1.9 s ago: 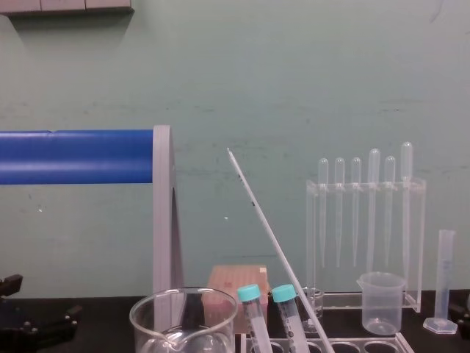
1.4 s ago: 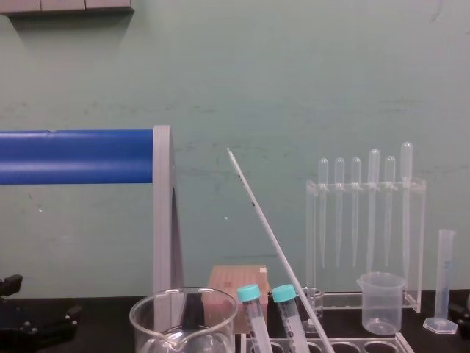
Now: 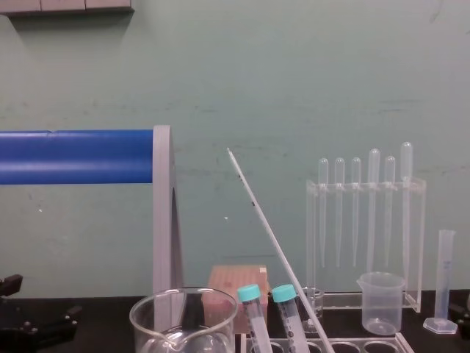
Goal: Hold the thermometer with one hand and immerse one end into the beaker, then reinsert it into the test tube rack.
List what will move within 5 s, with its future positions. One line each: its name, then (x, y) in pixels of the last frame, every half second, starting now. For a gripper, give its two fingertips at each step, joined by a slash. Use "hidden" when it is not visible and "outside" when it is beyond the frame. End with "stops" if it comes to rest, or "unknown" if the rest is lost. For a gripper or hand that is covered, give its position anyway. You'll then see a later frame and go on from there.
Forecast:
glass thermometer: (305, 299) (305, 299) (305, 299) (305, 299) (305, 299) (305, 299) (305, 299) (304, 296) (300, 280) (295, 263) (291, 106)
right black gripper: (461, 326)/(454, 310) (464, 303)/(454, 293) (366, 193)/(410, 188) (267, 204)/(301, 195) (225, 221)/(261, 210) (222, 228)/(261, 214) (226, 227)/(253, 216) (233, 221)/(247, 215) (235, 205)/(245, 201) (238, 189)/(243, 186) outside

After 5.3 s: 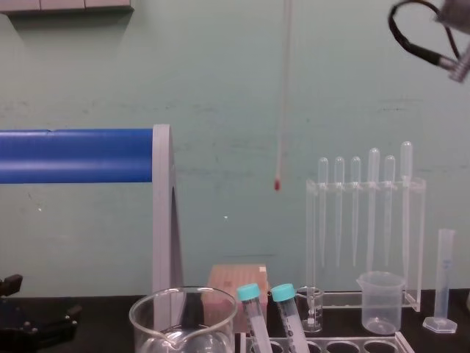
glass thermometer: (288, 11) (227, 75) (179, 145) (182, 226) (183, 246) (183, 245) (182, 244) (182, 244) (182, 246) stops
right black gripper: outside outside (148, 51)/(153, 52) (147, 142)/(152, 140) (148, 161)/(154, 159) (148, 159)/(153, 157) (146, 158)/(152, 156) (146, 159)/(151, 157) (146, 161)/(151, 159) (145, 161)/(151, 159) (142, 161)/(147, 159)

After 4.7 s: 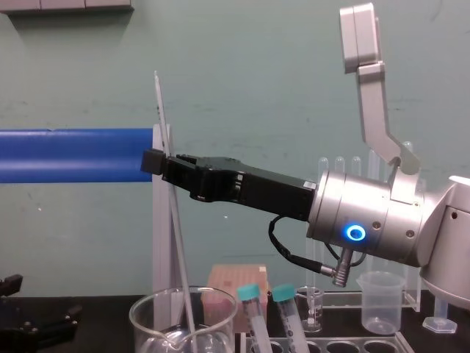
glass thermometer: (180, 246) (178, 245) (176, 246) (177, 246) (178, 246) (177, 246) (176, 225) (201, 204) (266, 189) (331, 175) (344, 202)
right black gripper: (144, 162)/(149, 160) (140, 161)/(145, 159) (139, 163)/(144, 161) (140, 164)/(145, 162) (140, 164)/(145, 162) (140, 163)/(145, 161) (140, 142)/(145, 141) (168, 119)/(173, 119) (234, 101)/(239, 101) (300, 83)/(305, 83) (310, 119)/(314, 118)

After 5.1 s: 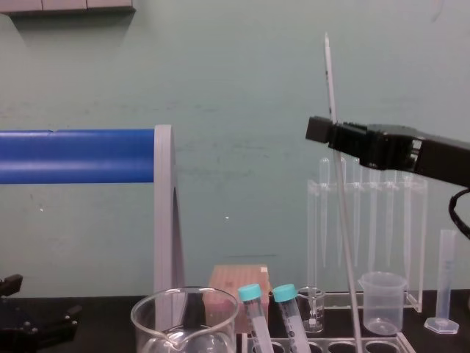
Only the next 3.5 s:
glass thermometer: (344, 209) (336, 252) (330, 263) (323, 273) (314, 284) (305, 296) stops
right black gripper: (309, 129)/(314, 127) (297, 171)/(302, 168) (287, 182)/(296, 178) (278, 194)/(291, 187) (273, 195)/(295, 185) (271, 189)/(304, 176) (378, 283)/(425, 270) (407, 312)/(455, 298)

